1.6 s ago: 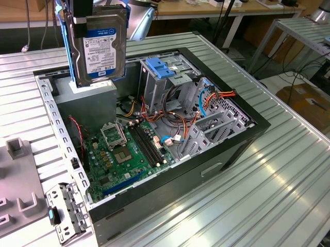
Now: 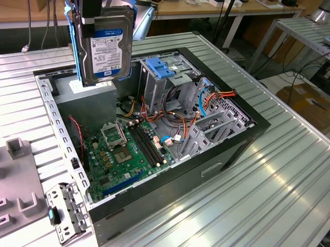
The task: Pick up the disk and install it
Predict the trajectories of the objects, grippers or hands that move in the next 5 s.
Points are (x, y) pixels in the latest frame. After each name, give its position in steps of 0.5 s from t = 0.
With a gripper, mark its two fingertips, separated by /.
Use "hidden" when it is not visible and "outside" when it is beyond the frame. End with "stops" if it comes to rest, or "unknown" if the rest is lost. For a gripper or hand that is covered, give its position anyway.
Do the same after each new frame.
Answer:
hard disk in blue caddy: (104, 45) (104, 45) (104, 46) (106, 47) (107, 49) (108, 50) (110, 52) (111, 54) (113, 56) (115, 58) (116, 60)
gripper: (84, 29)/(89, 37) (84, 29)/(89, 37) (84, 30)/(89, 38) (85, 31)/(90, 40) (86, 33)/(91, 41) (87, 34)/(92, 42) (88, 35)/(94, 44) (90, 37)/(95, 46) (92, 40)/(97, 49) (93, 41)/(99, 51) (96, 44)/(102, 54)

